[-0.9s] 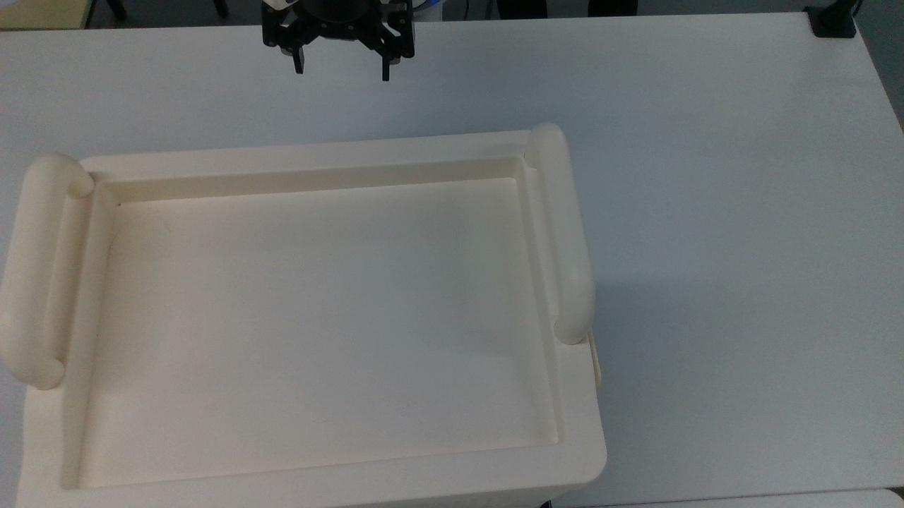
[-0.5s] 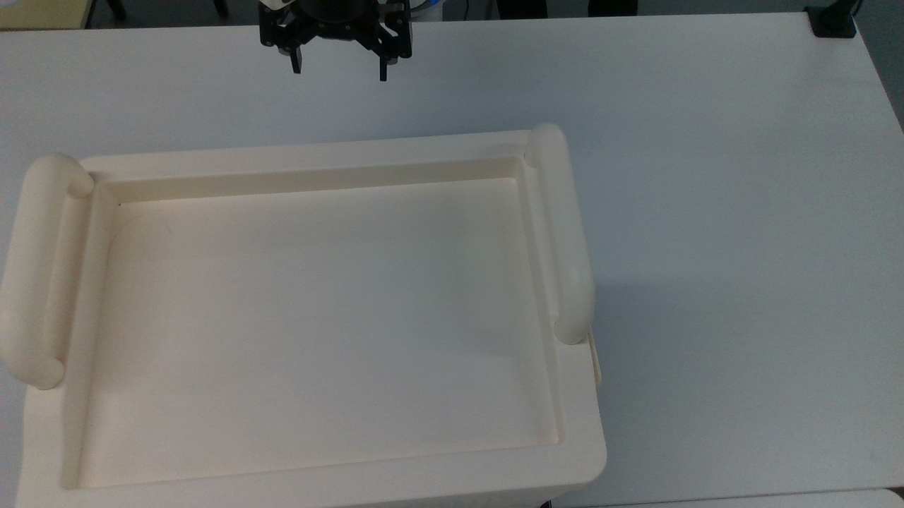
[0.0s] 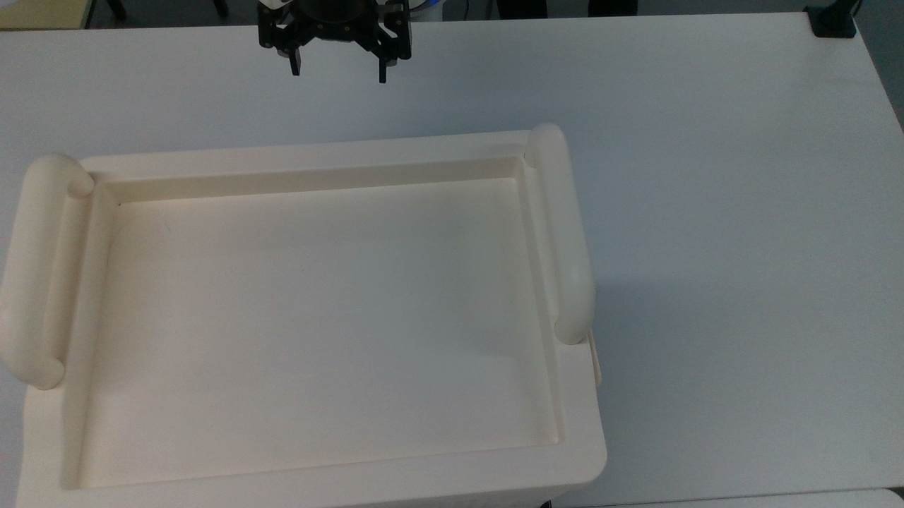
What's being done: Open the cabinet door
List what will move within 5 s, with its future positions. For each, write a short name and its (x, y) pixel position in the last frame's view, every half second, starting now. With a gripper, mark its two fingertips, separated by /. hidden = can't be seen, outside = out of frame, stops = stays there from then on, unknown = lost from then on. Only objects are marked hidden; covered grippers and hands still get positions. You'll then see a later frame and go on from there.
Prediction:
cream cabinet door: hidden hidden hidden hidden hidden hidden hidden hidden (310, 153) (274, 125) (247, 114)
gripper: (303, 72)/(381, 78) (313, 91)/(397, 93) (347, 142)/(439, 137) (418, 168)/(510, 156) (435, 189)/(513, 178) (437, 208)/(487, 202) (455, 206)/(474, 203) (439, 156)/(457, 154) (347, 74)/(423, 69) outside outside

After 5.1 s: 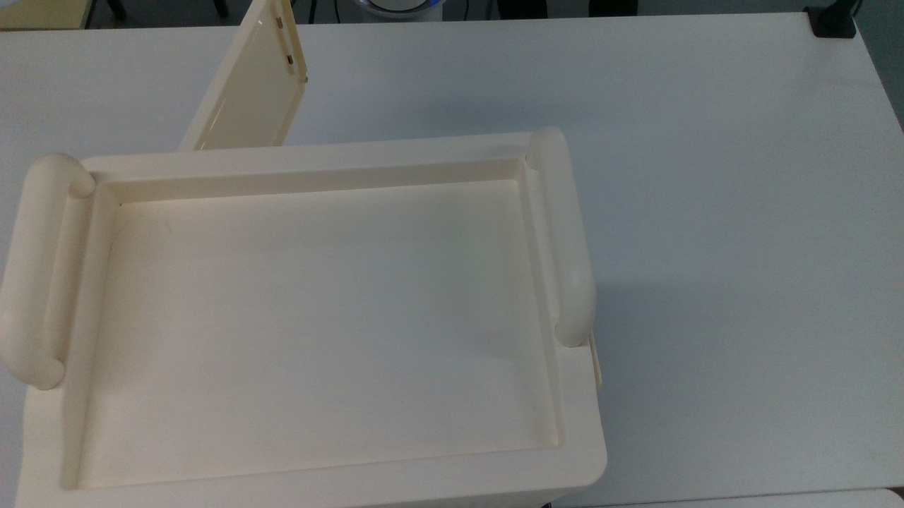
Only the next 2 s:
cream cabinet door: (243, 113) (235, 111) (221, 109) (214, 108) (222, 109)
gripper: outside (290, 8)/(382, 5) (297, 48)/(378, 47) (309, 55)/(388, 59) (323, 55)/(403, 57)

